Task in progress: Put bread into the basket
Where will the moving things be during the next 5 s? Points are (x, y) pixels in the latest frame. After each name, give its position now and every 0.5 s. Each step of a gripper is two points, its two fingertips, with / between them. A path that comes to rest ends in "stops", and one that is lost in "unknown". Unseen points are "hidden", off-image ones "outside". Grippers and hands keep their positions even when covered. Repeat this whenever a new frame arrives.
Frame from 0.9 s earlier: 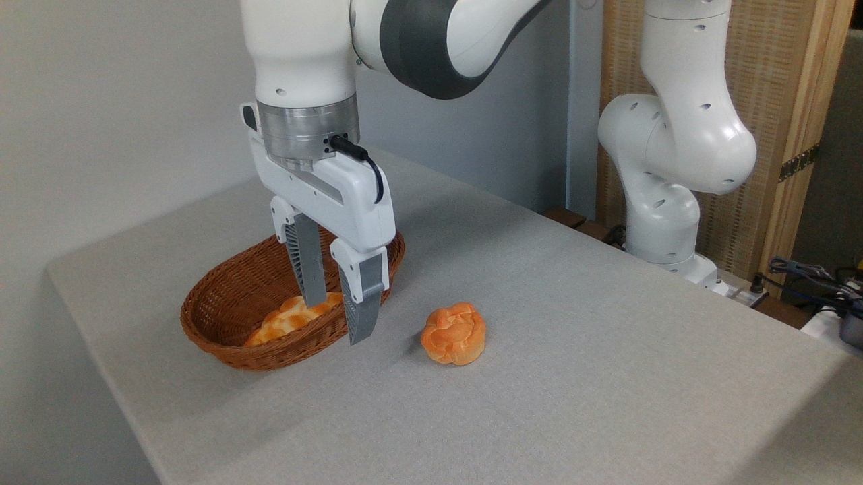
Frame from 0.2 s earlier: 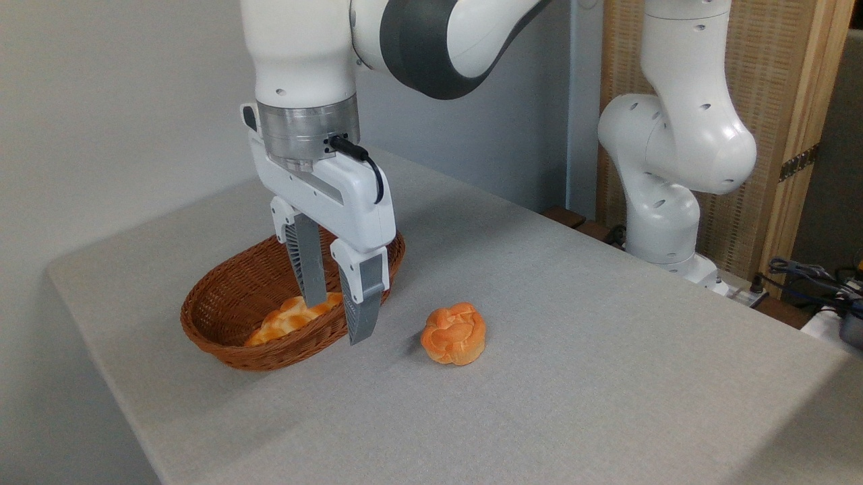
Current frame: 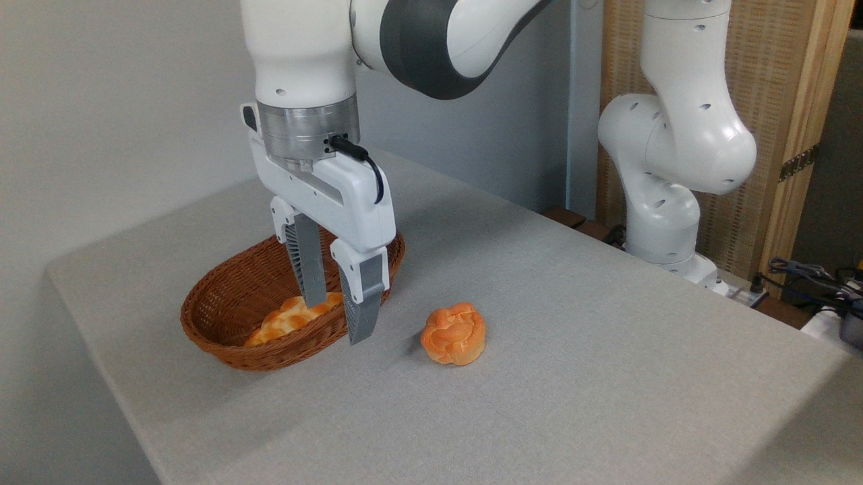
round orange bread roll: (453, 334) (453, 334) (453, 334) (453, 334) (453, 334) (453, 334) (452, 333) (423, 317) (352, 279) (305, 271) (285, 286)
robot gripper: (316, 304)/(359, 341) (316, 304)/(359, 341) (332, 302)/(376, 338) (387, 301)/(431, 333) (424, 309)/(465, 339) (440, 319)/(477, 349) (442, 322)/(472, 345) (416, 307)/(441, 326) (347, 268)/(370, 287) (301, 260)/(324, 280) (279, 264)/(308, 291)

